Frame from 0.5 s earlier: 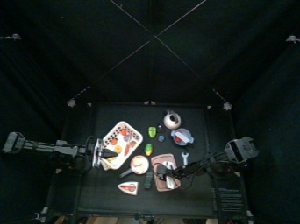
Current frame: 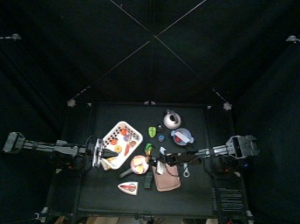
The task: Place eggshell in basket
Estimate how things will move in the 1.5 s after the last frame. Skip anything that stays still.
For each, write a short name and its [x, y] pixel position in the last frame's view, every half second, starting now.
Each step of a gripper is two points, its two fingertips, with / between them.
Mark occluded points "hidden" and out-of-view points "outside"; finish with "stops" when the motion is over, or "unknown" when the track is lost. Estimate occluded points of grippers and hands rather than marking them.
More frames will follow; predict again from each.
right gripper: [148, 162]/[148, 159] [134, 145]/[134, 141] stops

